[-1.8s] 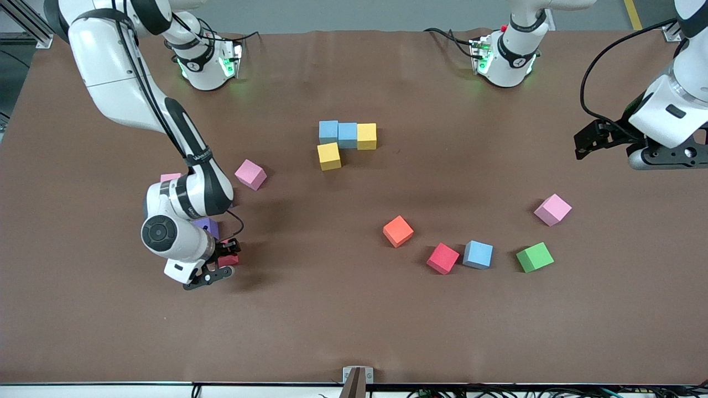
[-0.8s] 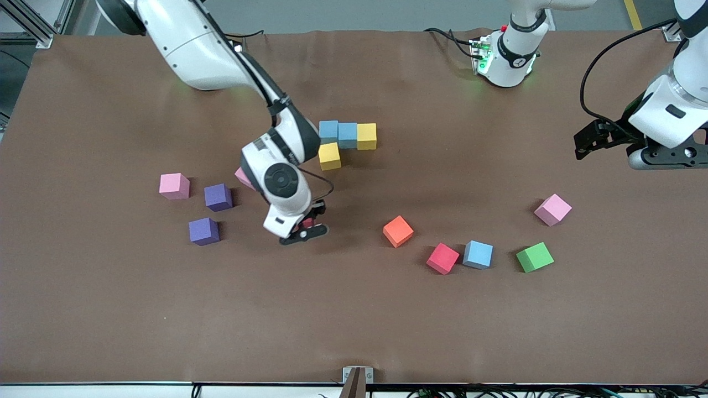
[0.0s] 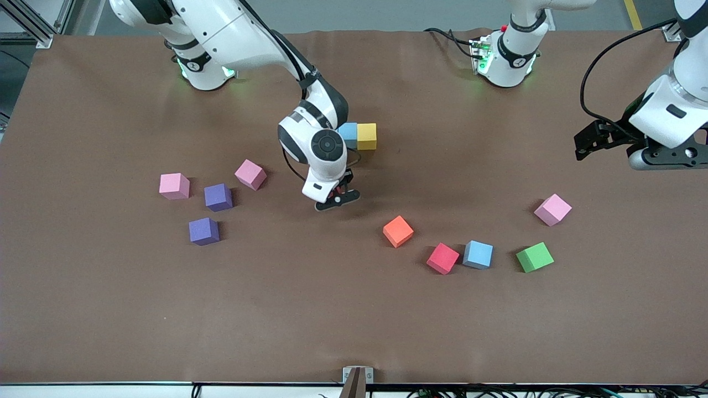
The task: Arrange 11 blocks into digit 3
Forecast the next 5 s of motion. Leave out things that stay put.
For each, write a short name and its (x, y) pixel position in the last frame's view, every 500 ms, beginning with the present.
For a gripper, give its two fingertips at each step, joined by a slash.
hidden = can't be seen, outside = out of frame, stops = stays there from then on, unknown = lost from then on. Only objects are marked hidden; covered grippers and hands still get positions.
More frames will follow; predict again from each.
red block: (336, 188) (336, 181) (335, 176) (333, 172) stops
robot's left gripper: (579, 157)/(626, 155) (580, 157)/(627, 155) (581, 157)/(628, 155) (581, 157)/(628, 155) (581, 157)/(628, 155) (580, 157)/(627, 155) (580, 158)/(627, 157) (580, 159)/(627, 157) (582, 160)/(629, 158) (580, 167)/(627, 165) (580, 172)/(626, 171)
robot's right gripper: (320, 192)/(337, 186) (322, 187)/(339, 182) (321, 182)/(338, 176) (320, 178)/(336, 172) (321, 175)/(338, 170) (319, 176)/(340, 171) (291, 187)/(322, 182) (197, 225)/(232, 219) (177, 244)/(208, 235) (188, 244)/(217, 233) (183, 241)/(211, 231)

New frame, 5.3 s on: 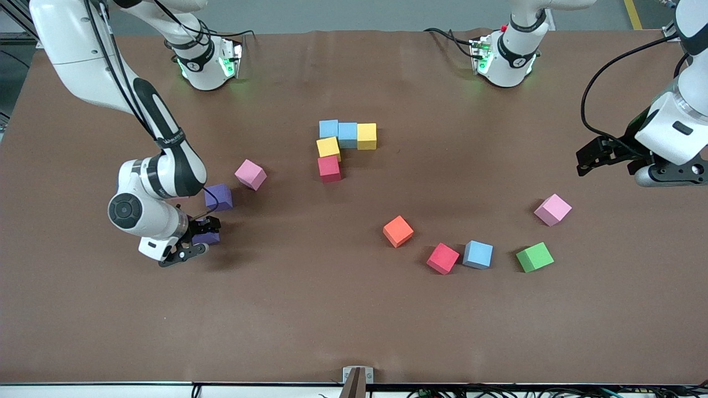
purple block: (206, 231) (208, 230) (247, 223) (312, 203) (332, 200) (334, 198) (334, 195) (334, 190) stops
robot's left gripper: (581, 172)/(627, 171) (575, 190)/(621, 188) (574, 202)/(619, 200) (576, 208)/(620, 206) (566, 240)/(609, 238) (562, 266)/(605, 265) (541, 271)/(583, 271) (538, 268)/(578, 269) (535, 267)/(576, 268) (528, 265)/(569, 267) (504, 253)/(541, 249)
robot's right gripper: (187, 240)/(214, 230) (197, 237)/(215, 230) (235, 229)/(255, 223) (303, 204)/(323, 201) (322, 202)/(340, 199) (322, 202)/(339, 198) (322, 200)/(339, 197) (322, 192)/(339, 189) (318, 191)/(340, 187) (305, 189)/(335, 185) (217, 203)/(251, 193)

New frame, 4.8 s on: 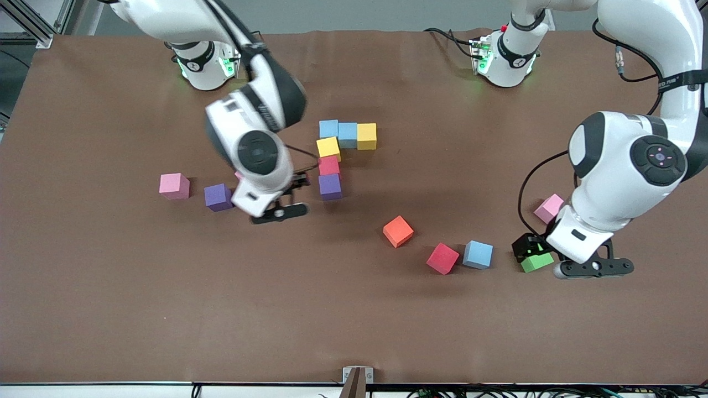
purple block: (219, 198) (219, 198) (219, 198) (219, 198) (219, 198) (219, 198) (222, 200) (254, 211) (303, 218) (326, 214) (333, 209)
robot's left gripper: (521, 260)/(559, 258) (477, 248)/(512, 240) (414, 242)/(443, 225) (391, 234)/(414, 214) (390, 239)/(411, 218) (388, 242)/(409, 222) (387, 240)/(407, 222) (395, 244)/(412, 228) (392, 242)/(408, 226) stops
robot's right gripper: (262, 192)/(296, 186) (188, 210)/(221, 199) (183, 211)/(213, 200) (194, 206)/(222, 196) (197, 204)/(224, 194) (201, 203)/(227, 194) (211, 206)/(227, 199) (241, 219)/(259, 213) (296, 219)/(314, 216) (317, 215)/(334, 212) (325, 209)/(342, 206)

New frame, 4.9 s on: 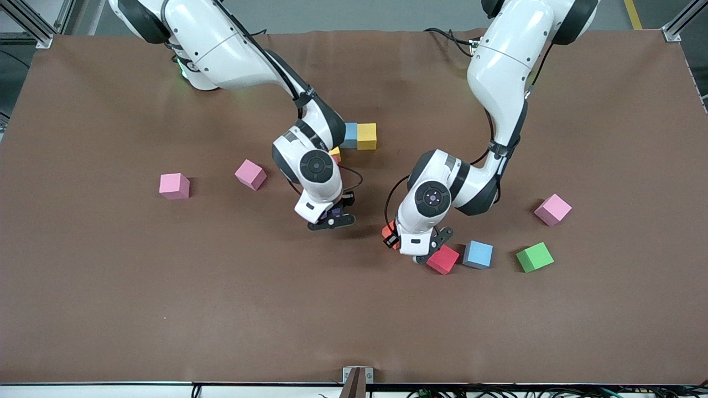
orange block: (397, 233) (399, 235) (404, 245) (407, 239) (404, 227) (385, 208) (367, 185) (359, 171) (355, 163) stops
robot's left gripper: (392, 240)/(404, 229) (396, 241)/(408, 229) (401, 252)/(411, 239) (407, 248)/(414, 232) (411, 240)/(411, 221) (388, 217)/(384, 200) (371, 190)/(367, 174) (361, 174)/(357, 159) (359, 169)/(356, 154) stops
robot's right gripper: (323, 210)/(340, 208) (326, 208)/(343, 205) (325, 209)/(342, 206) (320, 210)/(343, 206) (306, 208)/(336, 204) (255, 177)/(293, 175) (167, 173)/(210, 168) (99, 143)/(144, 140) (56, 135)/(103, 136) (31, 135)/(77, 140) (34, 136)/(81, 140)

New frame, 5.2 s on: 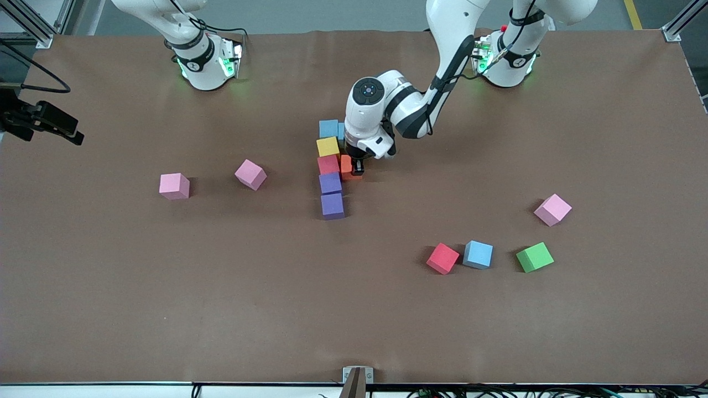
robot's left gripper: (354, 173)/(352, 159) (354, 174)/(352, 159) (353, 175)/(351, 160) (352, 175)/(351, 161) (354, 180)/(351, 159) (351, 177)/(349, 151) (375, 190)/(374, 162) (430, 240)/(430, 209) (457, 276)/(460, 245) (446, 272)/(455, 243) (443, 270)/(457, 243)
robot's right gripper: (33, 136)/(80, 140) (30, 136)/(77, 140) (13, 136)/(60, 140) (17, 136)/(63, 141) (14, 139)/(61, 143) (10, 142)/(58, 147) (9, 142)/(56, 146) stops

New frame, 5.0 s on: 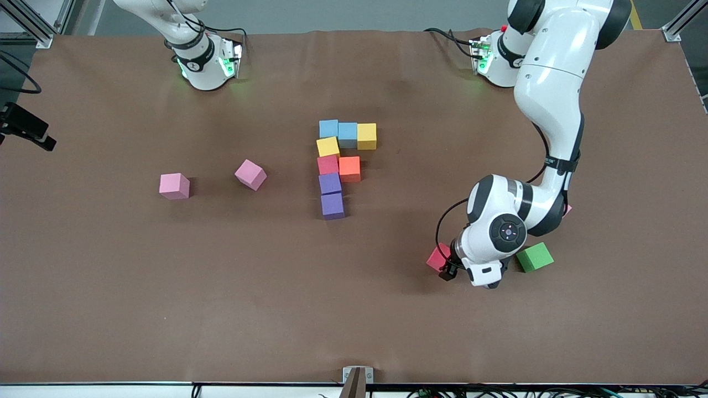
red block: (442, 259) (442, 259) (434, 255) (411, 235) (394, 195) (382, 174) (378, 169) (376, 170) stops
robot's left gripper: (444, 270)/(457, 243) (441, 271)/(454, 245) (436, 267)/(441, 250) (411, 248)/(412, 231) (392, 200)/(390, 184) (383, 177)/(379, 162) (379, 177)/(376, 162) (377, 178)/(374, 163) (374, 178)/(371, 163) (371, 177)/(368, 163) (371, 181)/(367, 158)

